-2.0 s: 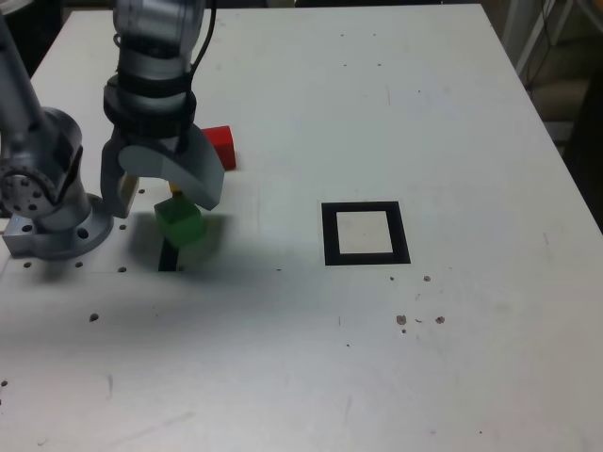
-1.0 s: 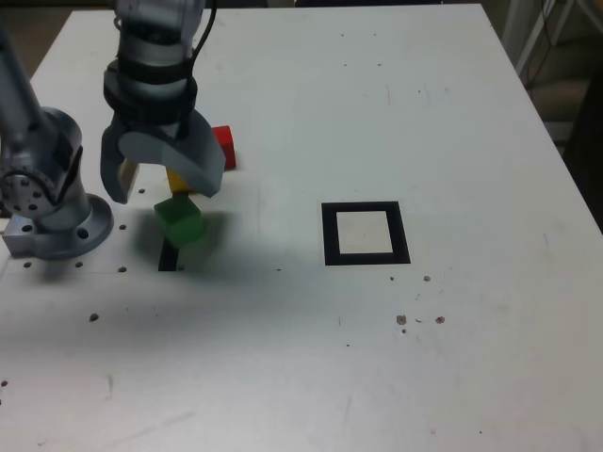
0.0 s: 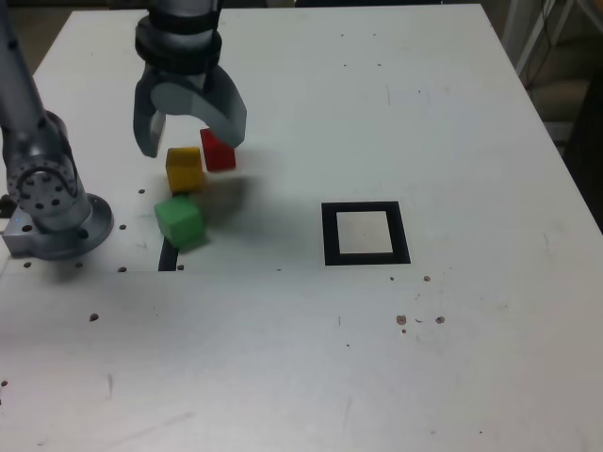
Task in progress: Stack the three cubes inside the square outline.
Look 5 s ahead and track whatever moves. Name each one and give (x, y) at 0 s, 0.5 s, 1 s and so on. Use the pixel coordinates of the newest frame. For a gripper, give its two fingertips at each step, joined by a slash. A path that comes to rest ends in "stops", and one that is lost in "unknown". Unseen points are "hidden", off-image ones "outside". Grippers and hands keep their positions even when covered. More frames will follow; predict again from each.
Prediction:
red cube: (219, 149) (219, 149) (219, 149) (219, 149) (219, 149) (218, 150) (243, 143) (270, 142) (306, 160) (336, 177) (346, 192)
gripper: (237, 164)/(160, 147) (248, 142)/(176, 128) (256, 145)/(187, 129) (253, 154)/(193, 139) (229, 155)/(202, 150) (228, 157)/(204, 152) (241, 151)/(217, 145) (283, 147)/(257, 141) (320, 168)/(292, 161) (350, 186)/(322, 180) (363, 199)/(336, 193)

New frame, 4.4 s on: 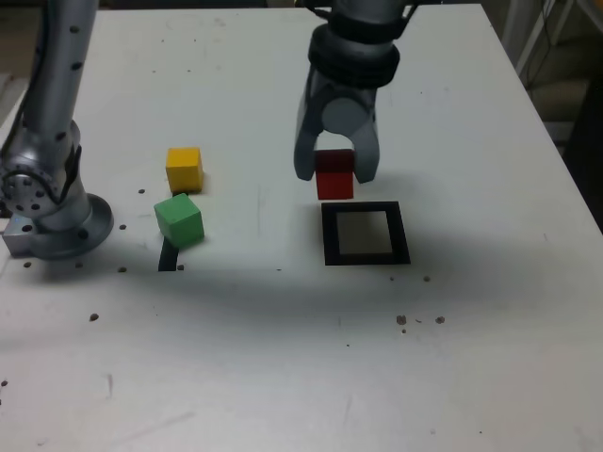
red cube: (334, 174) (344, 189) (353, 204) (361, 216) stops
gripper: (344, 182)/(317, 176) (364, 197)/(337, 191) (365, 212)/(338, 206) (385, 224)/(340, 213) (410, 226)/(337, 207) (379, 185)/(303, 167) (310, 148)/(231, 130) (250, 157)/(173, 140) (217, 176)/(142, 161) (210, 185)/(150, 174) (181, 179)/(156, 174)

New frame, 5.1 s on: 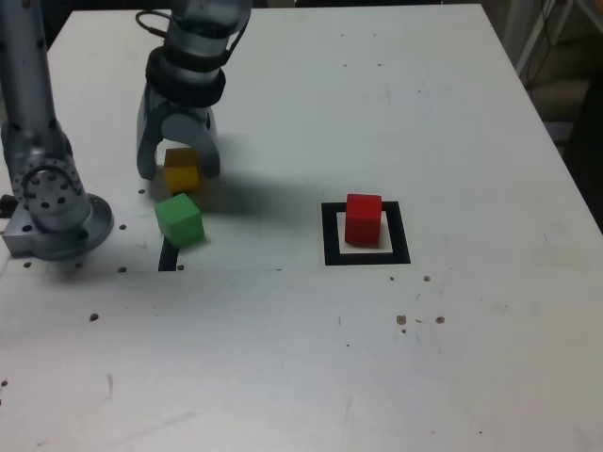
yellow cube: (182, 170) (176, 171) (204, 149) (246, 132) (302, 132) (336, 148) (355, 169) (364, 183) (365, 192) stops
gripper: (182, 179)/(157, 174) (184, 177)/(159, 172) (204, 158)/(179, 152) (264, 138)/(236, 131) (313, 137)/(284, 130) (359, 163)/(330, 154) (372, 183)/(345, 173) (374, 192)/(347, 182) (408, 209)/(344, 183) (415, 213)/(339, 182) (387, 167)/(306, 139)

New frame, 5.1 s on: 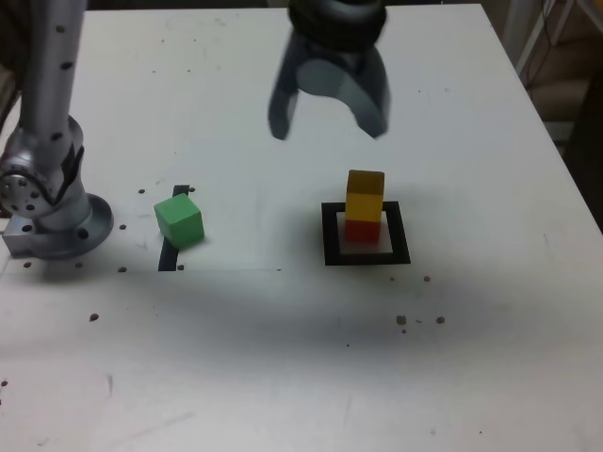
green cube: (180, 221) (180, 221) (180, 221) (180, 221) (180, 221) (182, 221) (190, 219) (205, 191) (236, 162) (283, 156) (330, 150)
gripper: (374, 155)/(292, 129) (290, 148)/(206, 128) (225, 187)/(140, 180) (216, 220)/(133, 216) (227, 239)/(152, 235) (197, 246)/(153, 243) (190, 243)/(166, 242) (205, 207)/(182, 205) (234, 172)/(210, 167) (288, 144)/(262, 138) (342, 158)/(316, 152)

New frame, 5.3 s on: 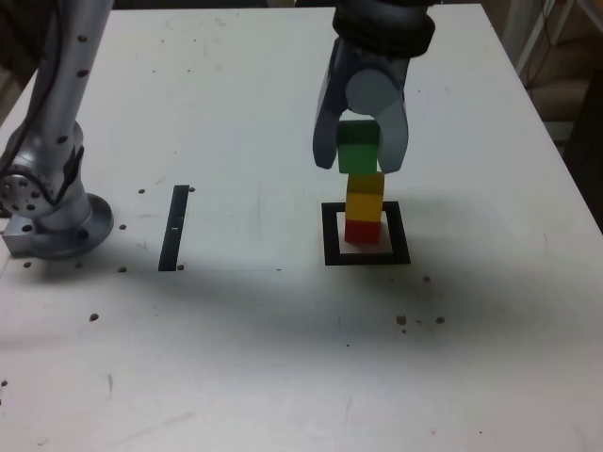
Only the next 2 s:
green cube: (358, 147) (361, 155) (364, 163) stops
gripper: (362, 171)/(338, 165) (365, 180)/(341, 174) (421, 198)/(337, 172) (420, 186)/(333, 161) (358, 152)/(270, 129)

